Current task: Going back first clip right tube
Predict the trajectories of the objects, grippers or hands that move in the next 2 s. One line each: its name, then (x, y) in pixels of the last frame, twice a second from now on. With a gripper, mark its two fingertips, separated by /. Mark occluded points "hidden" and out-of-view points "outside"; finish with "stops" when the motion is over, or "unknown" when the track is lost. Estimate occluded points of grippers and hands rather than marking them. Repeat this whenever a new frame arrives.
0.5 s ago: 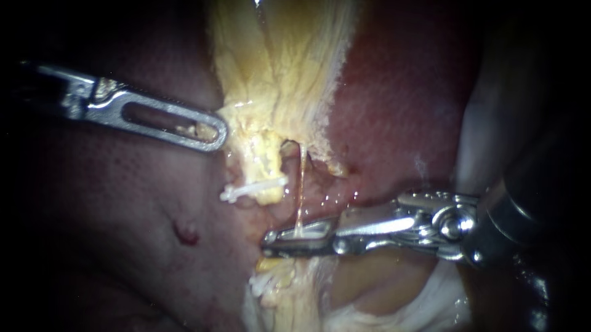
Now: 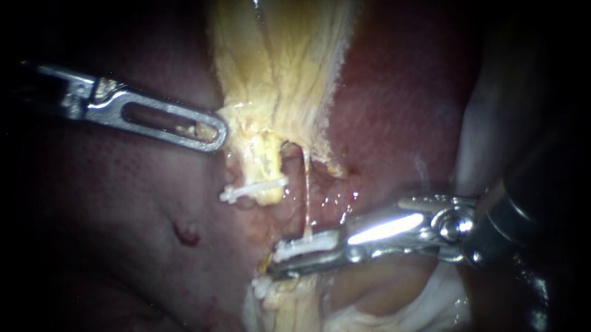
white surgical clip: (306, 246) (310, 230) (308, 228) (308, 226) (313, 224)
white surgical clip: (254, 190) (254, 190) (254, 190) (259, 192) (276, 195)
left gripper: (225, 135)/(223, 138) (225, 135)/(223, 138) (225, 135)/(223, 138) (230, 139)/(228, 142) (256, 145)/(254, 149)
right gripper: (279, 245)/(270, 272) (286, 222)/(273, 264) (328, 187)/(322, 235) (359, 162)/(357, 216) (369, 157)/(369, 211)

